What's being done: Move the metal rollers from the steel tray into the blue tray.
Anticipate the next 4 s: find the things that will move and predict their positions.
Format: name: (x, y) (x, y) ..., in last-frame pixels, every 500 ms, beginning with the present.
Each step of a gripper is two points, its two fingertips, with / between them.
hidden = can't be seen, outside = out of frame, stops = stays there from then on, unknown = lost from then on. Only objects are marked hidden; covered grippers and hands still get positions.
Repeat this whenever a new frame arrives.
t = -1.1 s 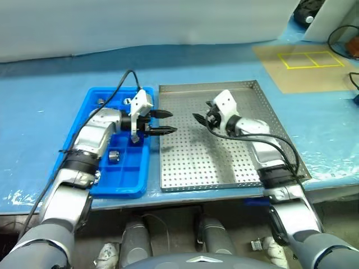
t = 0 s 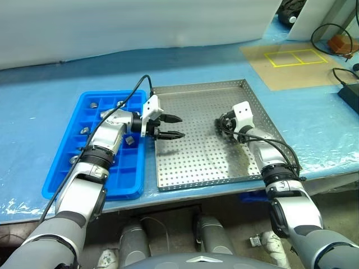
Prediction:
metal roller: (224, 122) (223, 122) (196, 113) (163, 134) (146, 161) (144, 170) (146, 174) (134, 180) (130, 182)
left gripper: (182, 120)/(185, 135) (181, 121)/(184, 135) (159, 119)/(162, 134) (130, 136)/(136, 152) (116, 152)/(125, 168) (115, 151)/(125, 166) (136, 134)/(143, 149) (167, 126)/(172, 140) (181, 123)/(185, 136)
right gripper: (217, 124)/(224, 116) (217, 124)/(224, 117) (187, 117)/(196, 108) (157, 142)/(159, 129) (141, 172)/(138, 158) (141, 177)/(135, 155) (151, 147)/(151, 127) (195, 133)/(206, 120) (214, 126)/(231, 116)

